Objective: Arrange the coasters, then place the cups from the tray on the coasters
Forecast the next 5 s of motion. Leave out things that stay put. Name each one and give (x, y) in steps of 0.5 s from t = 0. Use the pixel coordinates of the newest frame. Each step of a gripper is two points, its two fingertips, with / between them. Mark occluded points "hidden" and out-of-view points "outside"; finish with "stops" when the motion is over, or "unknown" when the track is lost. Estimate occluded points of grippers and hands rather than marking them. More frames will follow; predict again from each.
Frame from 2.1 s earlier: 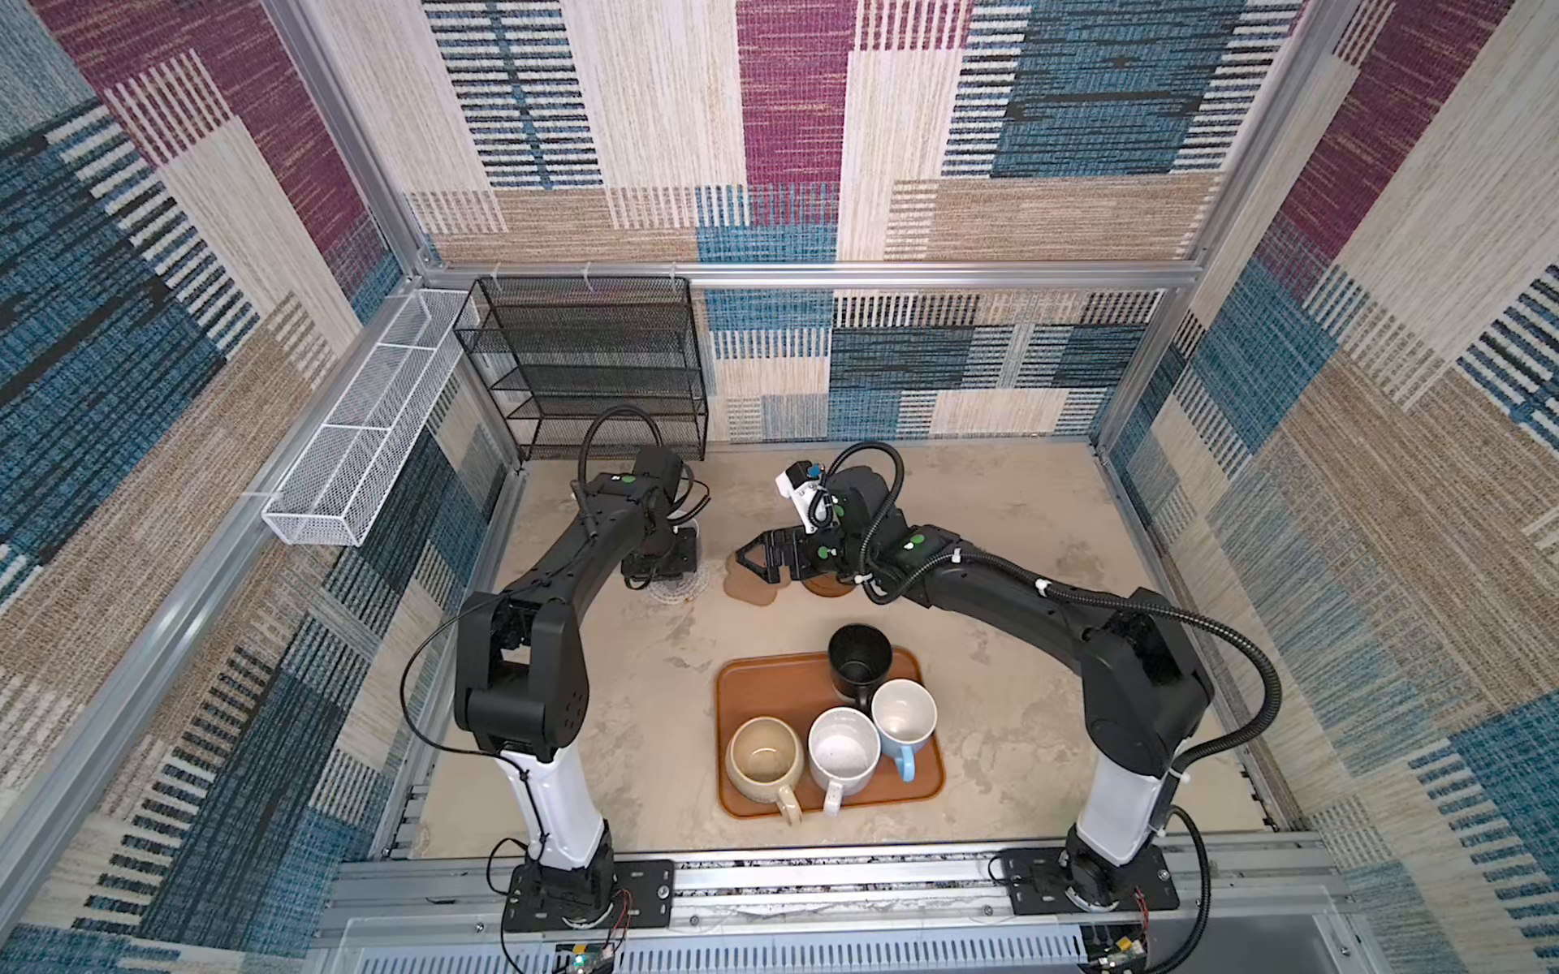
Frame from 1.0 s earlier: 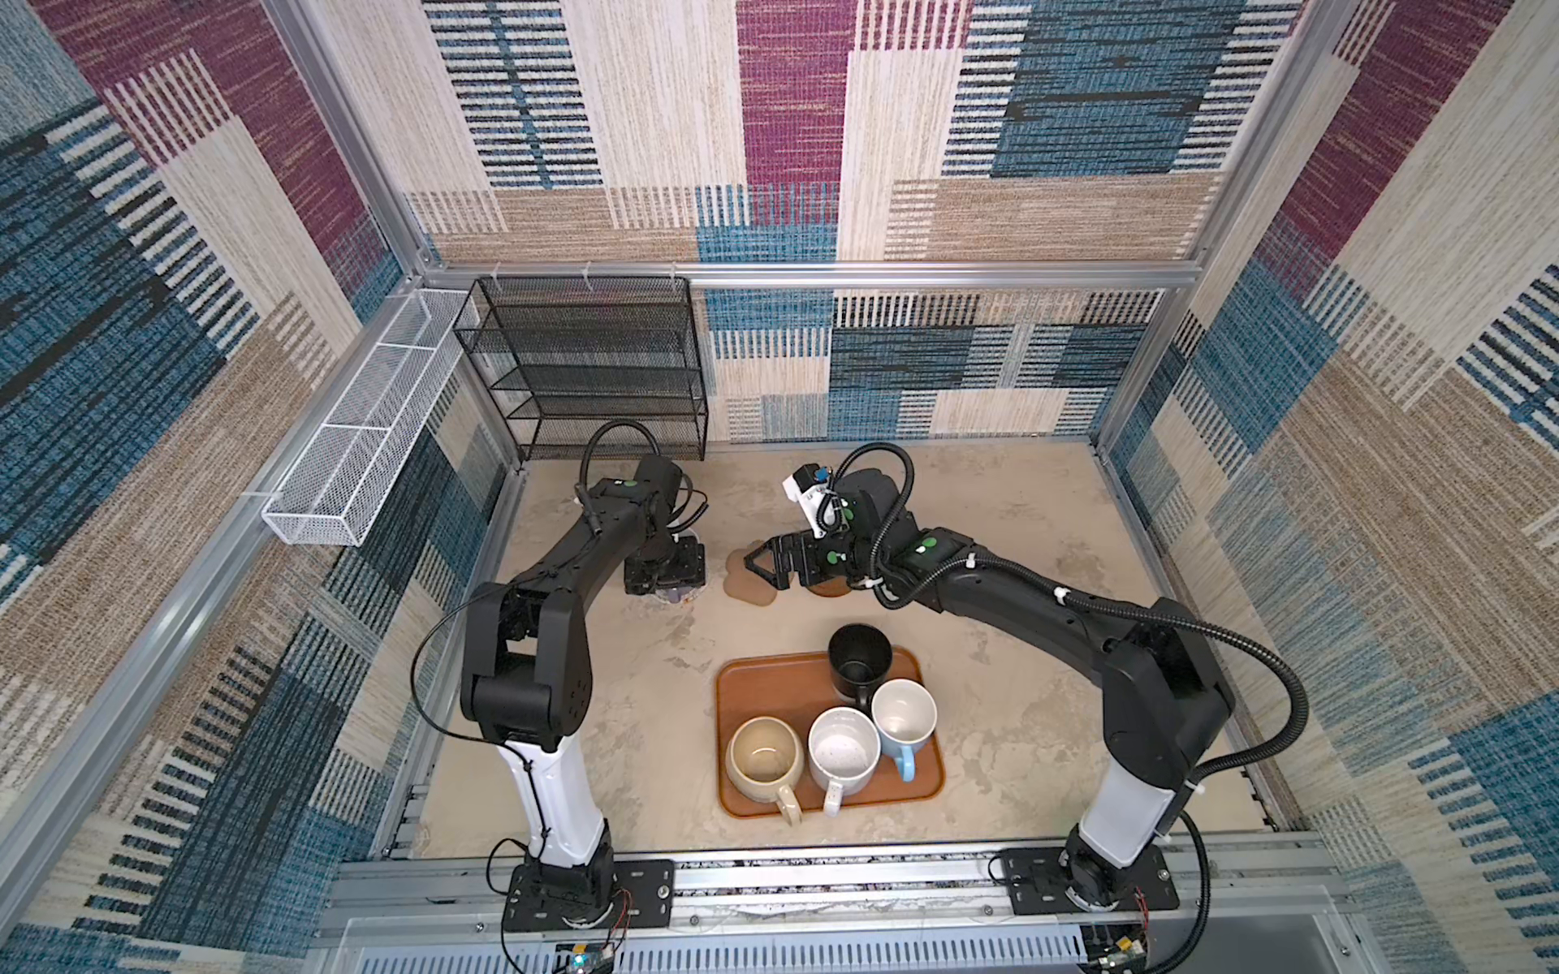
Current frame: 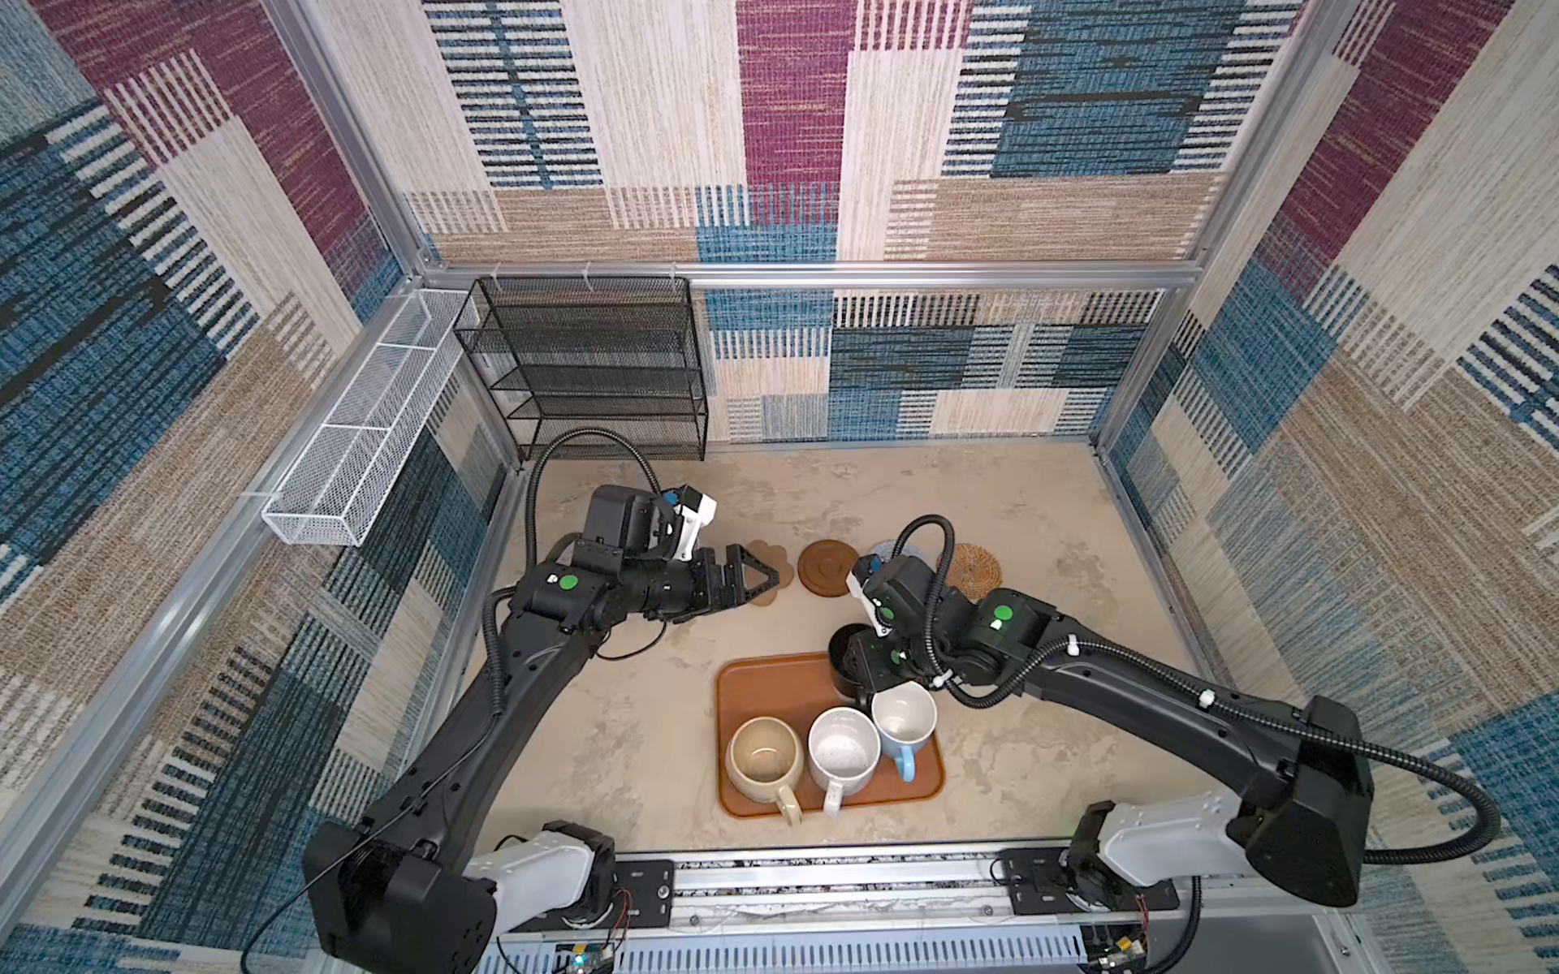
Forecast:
black mug: (857, 660) (857, 660) (857, 660) (857, 660) (856, 657) (852, 652) (847, 649) (847, 642) (832, 608) (807, 558) (767, 532)
robot's left gripper: (731, 594)/(777, 578) (769, 640)/(805, 623) (774, 650)/(810, 632) (775, 650)/(810, 633) (777, 653)/(812, 637) (779, 654)/(814, 637) (778, 653)/(813, 636) (777, 650)/(812, 634) (774, 636)/(809, 618) (723, 584)/(765, 558) (685, 574)/(728, 542)
robot's right gripper: (845, 665)/(870, 656) (847, 686)/(864, 680) (851, 687)/(866, 682) (856, 691)/(870, 686) (857, 693)/(872, 687) (850, 693)/(867, 687) (849, 689)/(860, 686) (852, 687)/(863, 684) (838, 667)/(848, 664) (802, 601)/(811, 600) (756, 563)/(765, 562)

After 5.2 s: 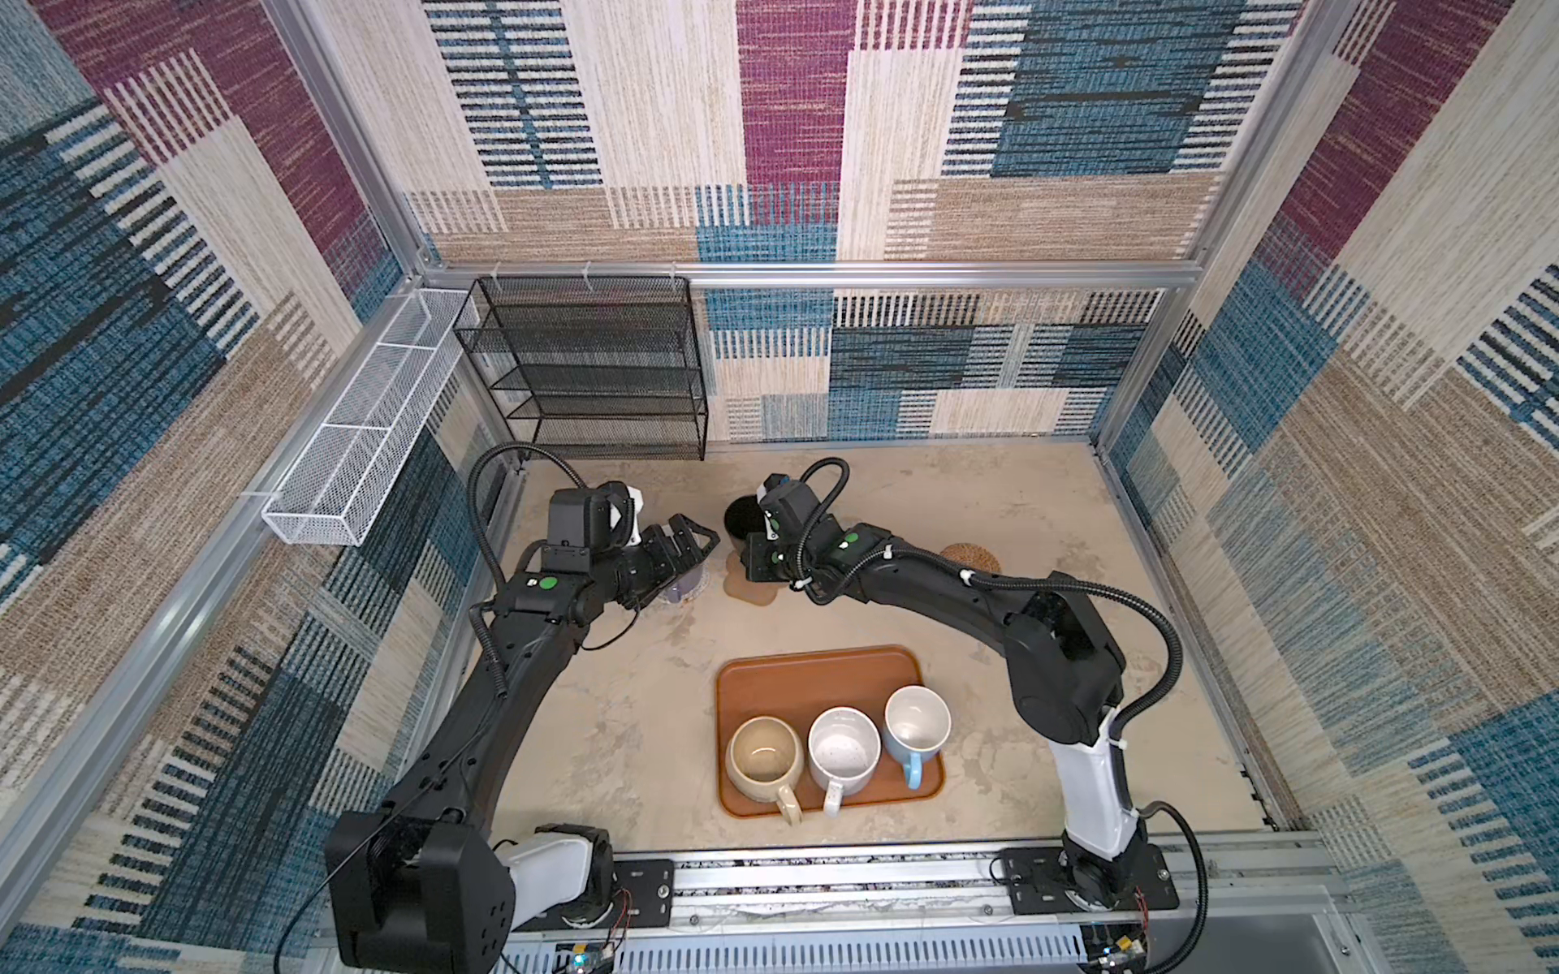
beige mug: (765, 760) (765, 760) (765, 760) (765, 760) (765, 760) (765, 760) hidden hidden (767, 736) (766, 726) (765, 710)
robot's left gripper: (675, 572)/(717, 538) (683, 586)/(722, 552) (682, 584)/(721, 552) (671, 598)/(716, 570) (699, 665)/(755, 648) (700, 760)/(768, 760) (729, 793)/(801, 801) (739, 791)/(776, 794) (750, 787)/(765, 789) (742, 781)/(754, 782) (746, 762)/(758, 763)
robot's right gripper: (742, 556)/(751, 556) (739, 568)/(748, 569) (736, 571)/(752, 573) (732, 571)/(764, 572) (745, 577)/(799, 576) (810, 611)/(865, 602) (840, 643)/(895, 629) (842, 648)/(896, 634) (838, 649)/(891, 635) (833, 661)/(882, 646) (832, 655)/(874, 636)

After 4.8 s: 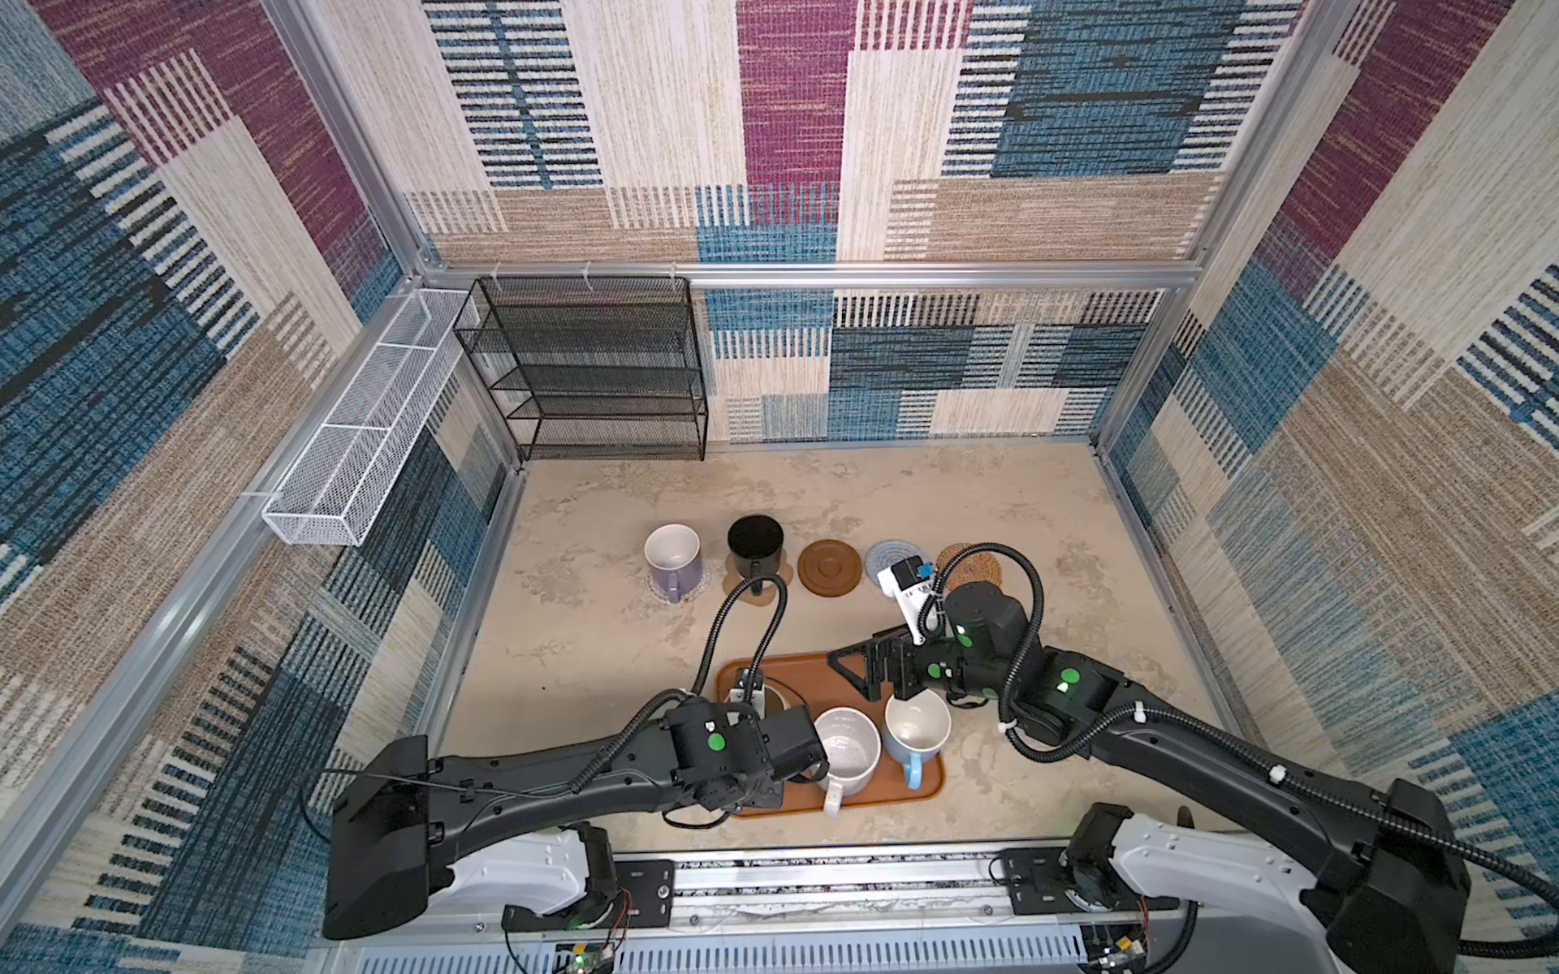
beige mug: (765, 718) (765, 698) (777, 650) hidden hidden hidden hidden hidden hidden hidden hidden
robot's left gripper: (745, 773)/(757, 774) (745, 754)/(757, 756) (763, 708)/(776, 709) (791, 633)/(803, 635) (819, 588)/(829, 589) (826, 575)/(836, 575) (831, 578)/(841, 578) (829, 581)/(840, 582) (828, 582)/(842, 582) stops
robot's right gripper: (829, 660)/(872, 641) (835, 643)/(876, 623) (862, 620)/(903, 607) (883, 590)/(922, 583) (894, 572)/(935, 569) stops

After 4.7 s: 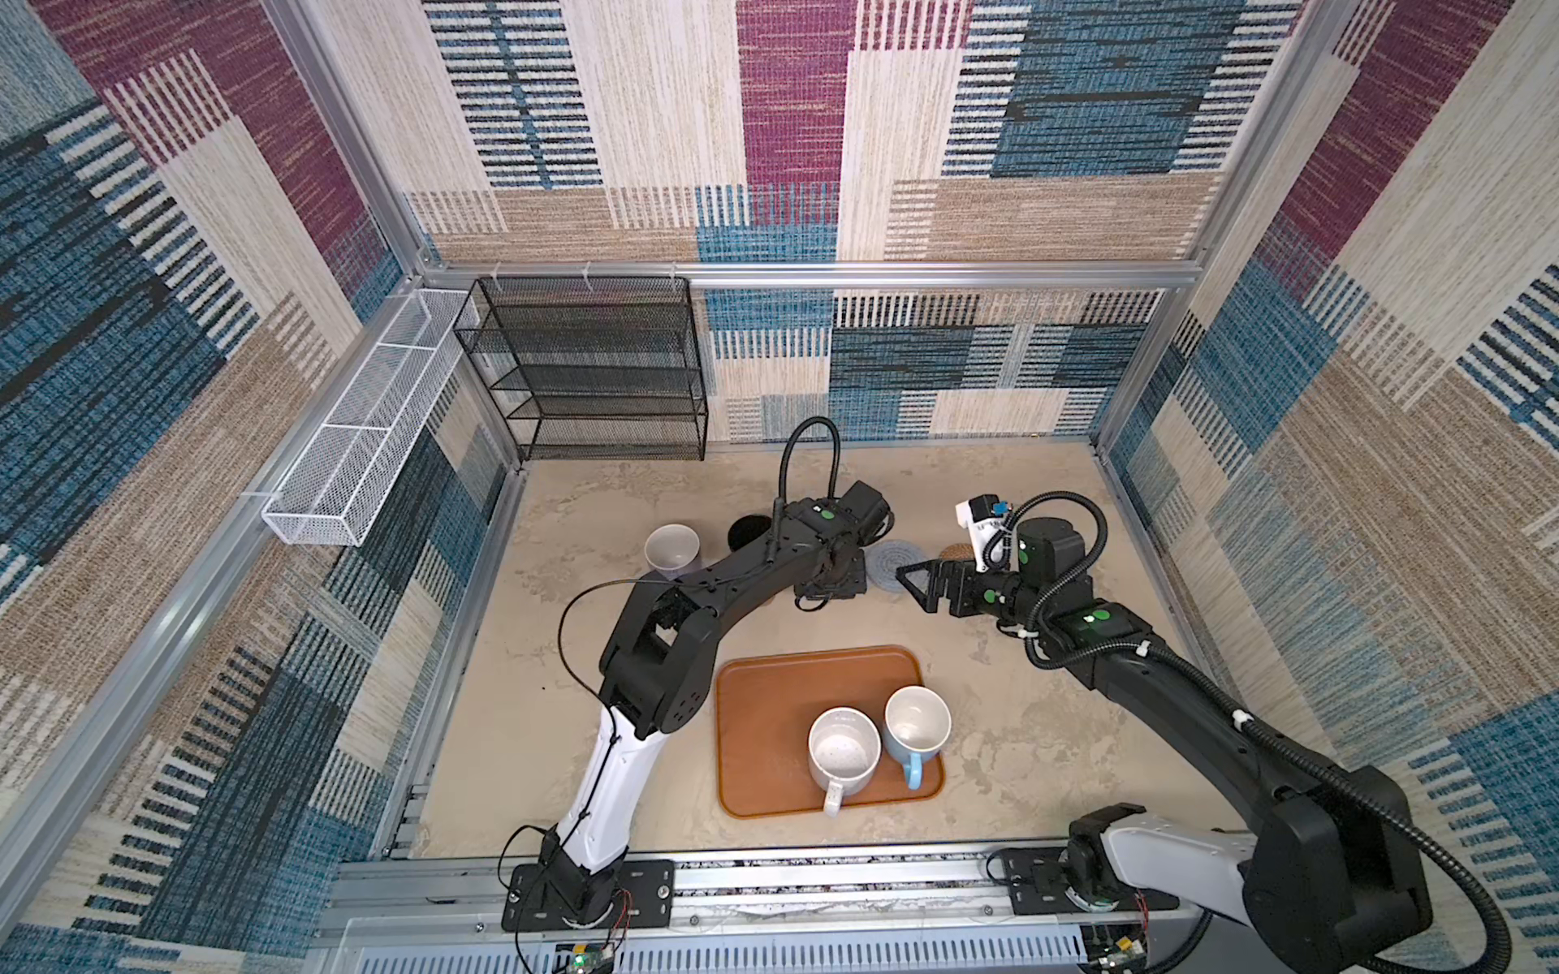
white mug: (843, 750) (843, 750) (843, 750) (843, 750) (843, 750) (843, 750) (842, 749) (838, 743) (833, 735) (831, 730) (828, 722)
robot's left gripper: (824, 590)/(842, 589) (833, 592)/(851, 590) (814, 588)/(850, 584) (768, 606)/(830, 600) (749, 676)/(804, 675) (742, 709)/(795, 708) (739, 723)/(792, 719) stops
robot's right gripper: (898, 573)/(941, 570) (899, 575)/(943, 572) (895, 579)/(941, 577) (865, 655)/(908, 647) (847, 728)/(883, 718) (835, 784)/(871, 773) (827, 802)/(866, 792) (820, 781)/(858, 773) (832, 777)/(862, 770) (833, 774)/(854, 769) (836, 762)/(849, 758)

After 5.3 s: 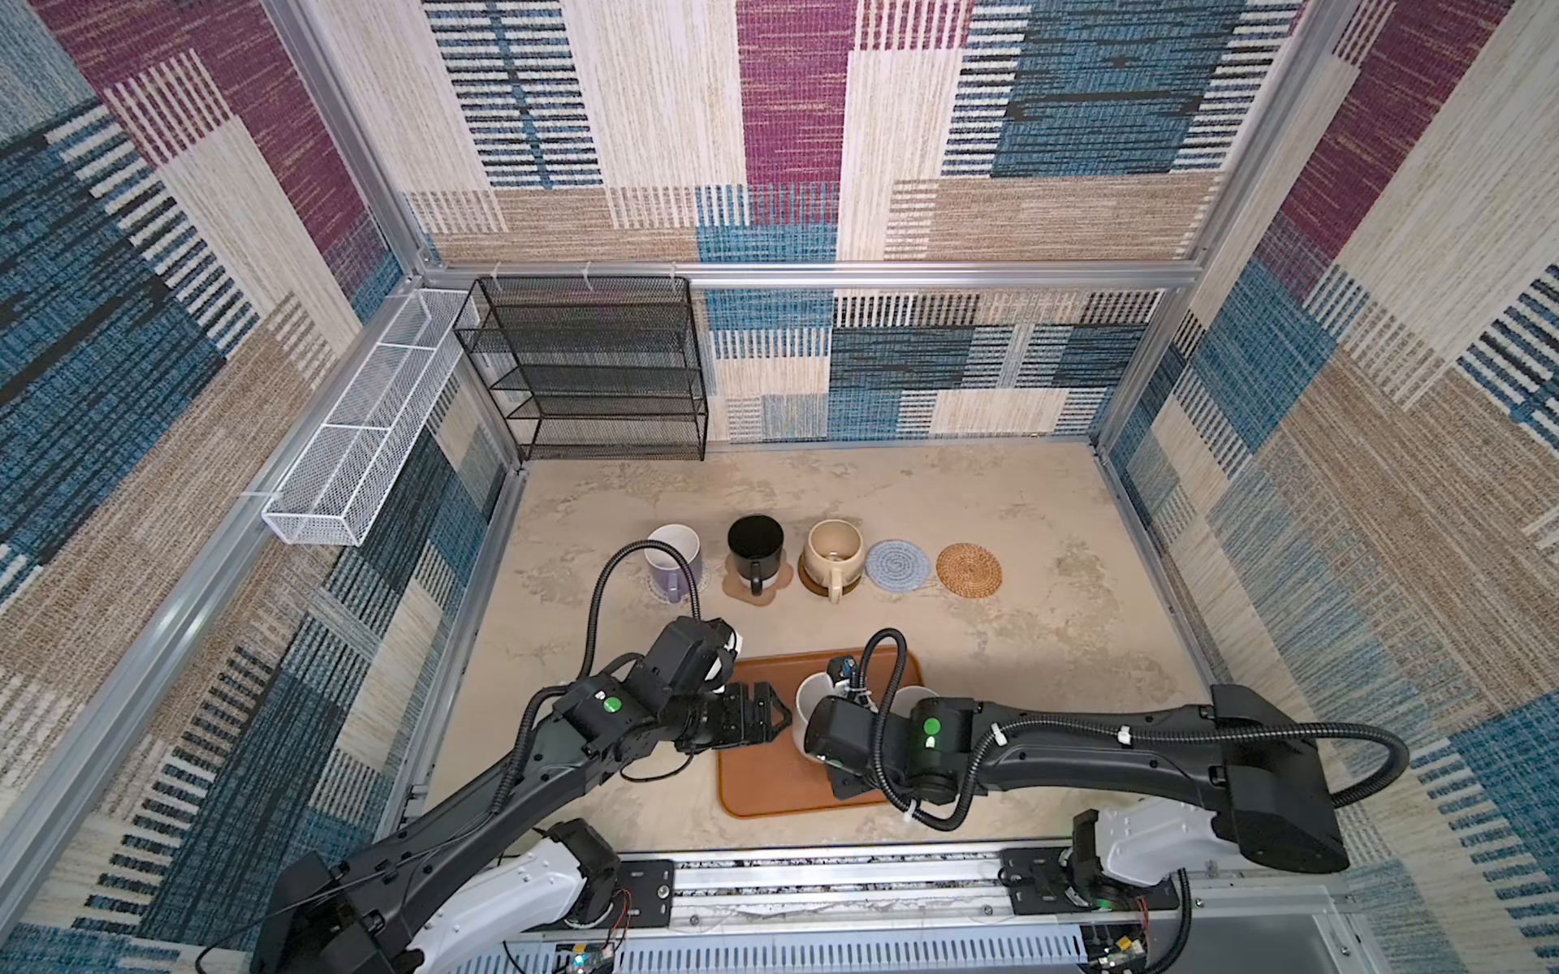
white mug: (826, 718) (823, 710) (820, 706) (817, 701) (814, 683) (845, 621) (914, 561) (931, 536) (908, 534) stops
robot's left gripper: (738, 728)/(790, 719) (734, 721)/(786, 705) (733, 723)/(784, 706) (729, 722)/(780, 705) (730, 721)/(781, 703) (756, 679)/(806, 662) (788, 639)/(839, 623) (825, 596)/(878, 582) stops
robot's right gripper: (834, 757)/(847, 752) (831, 751)/(843, 747) (818, 756)/(840, 747) (823, 745)/(834, 741) (820, 724)/(832, 719) (851, 662)/(864, 658) (918, 599)/(931, 597) (929, 572)/(941, 571) (909, 564)/(920, 564) stops

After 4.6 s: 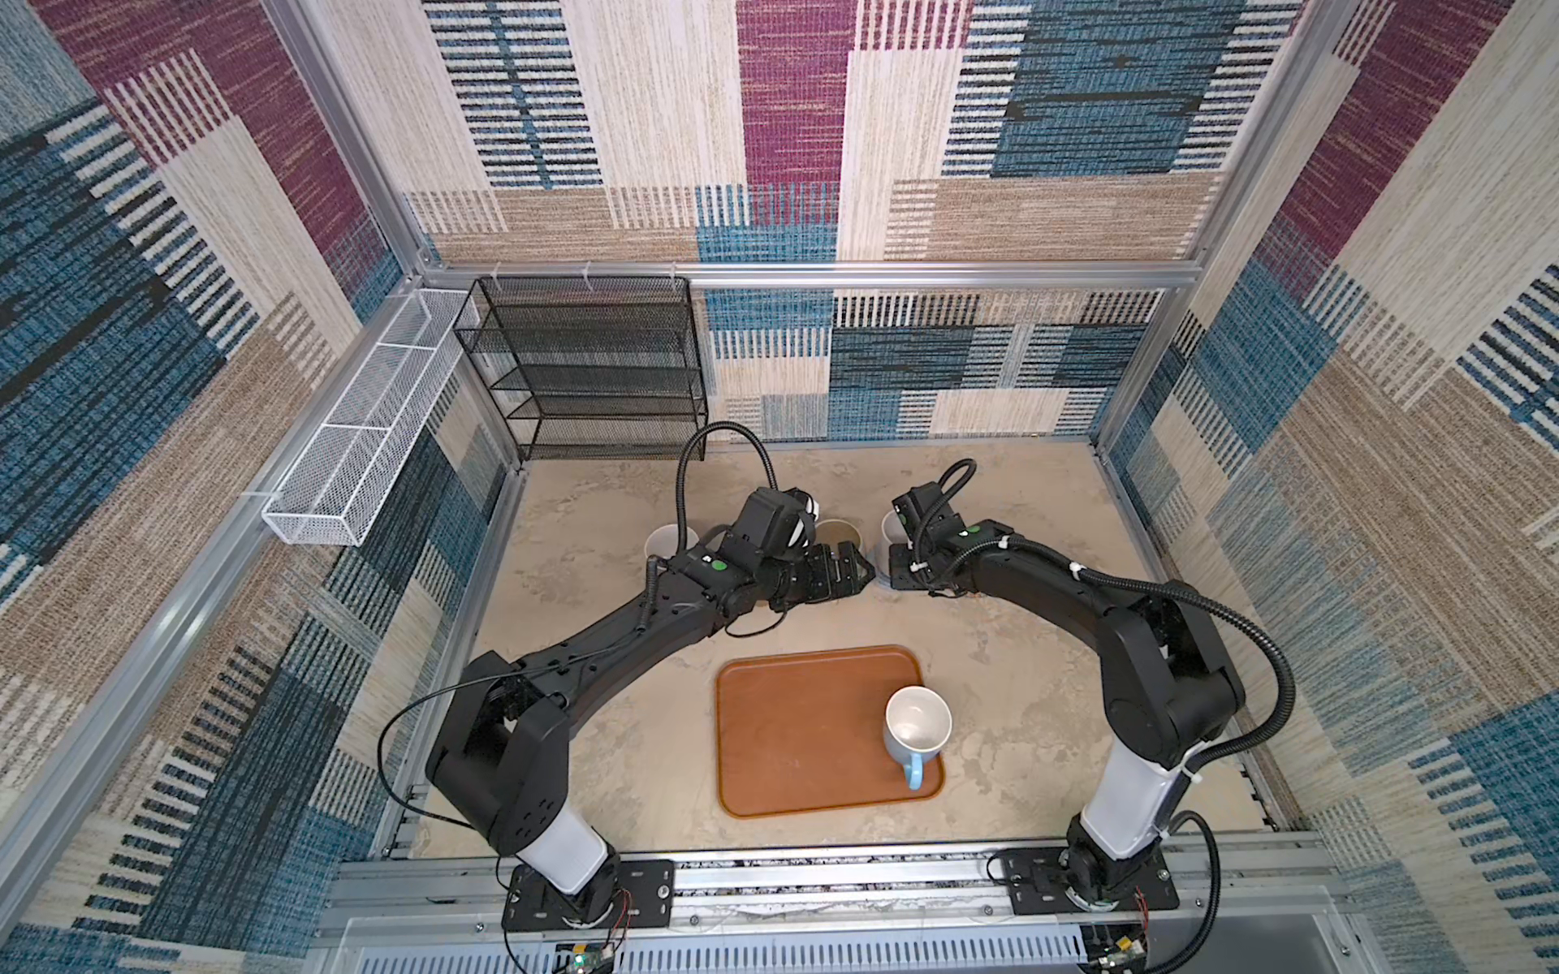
light blue mug: (916, 728) (916, 728) (916, 728) (916, 728) (916, 728) (916, 728) (917, 720) (917, 706) (918, 684) (945, 627) (978, 585)
robot's left gripper: (820, 587)/(873, 573) (818, 587)/(872, 574) (809, 602)/(863, 590) (799, 659)/(850, 651) (804, 700)/(848, 687) (815, 705)/(853, 683) (823, 712)/(865, 689) (826, 706)/(866, 683) (834, 688)/(877, 666) (844, 653)/(891, 635) (874, 623)/(925, 607)
robot's right gripper: (904, 570)/(916, 570) (895, 563)/(919, 564) (887, 564)/(945, 567) (910, 630)/(968, 628) (911, 730)/(968, 721) (897, 760)/(945, 753) (911, 756)/(932, 753) (914, 745)/(925, 744) (919, 721)/(929, 719) (942, 658)/(952, 657) (985, 617)/(995, 618)

